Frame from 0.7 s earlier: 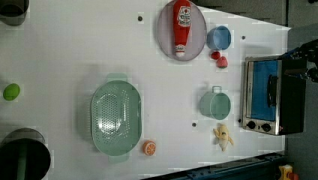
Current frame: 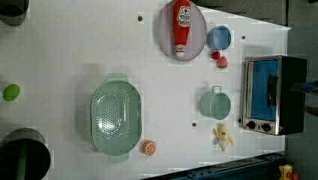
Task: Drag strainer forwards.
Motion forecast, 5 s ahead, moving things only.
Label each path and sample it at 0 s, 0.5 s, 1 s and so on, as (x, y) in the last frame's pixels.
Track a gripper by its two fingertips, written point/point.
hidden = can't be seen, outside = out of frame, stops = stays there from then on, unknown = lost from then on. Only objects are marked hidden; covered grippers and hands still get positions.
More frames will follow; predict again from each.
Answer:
green oval strainer: (117, 118) (117, 118) (117, 118) (117, 118) (117, 116) (116, 115) (114, 106) (112, 89) (110, 69) (108, 55) (108, 46)
black robot gripper: (290, 87)/(304, 109) (224, 91)/(238, 115) (157, 96)/(172, 120) (123, 95)/(133, 120) (115, 92)/(120, 116) (109, 90)/(113, 115) (104, 77)/(108, 104) (102, 57)/(104, 84) (99, 38)/(100, 65) (99, 24)/(99, 51) (106, 10)/(104, 38)

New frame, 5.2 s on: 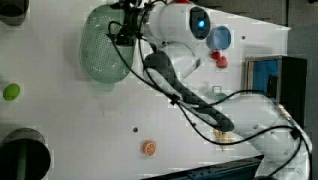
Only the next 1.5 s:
black robot gripper: (109, 6)/(107, 34) (150, 0)/(148, 28) (192, 1)/(196, 24) (215, 14)/(228, 37)

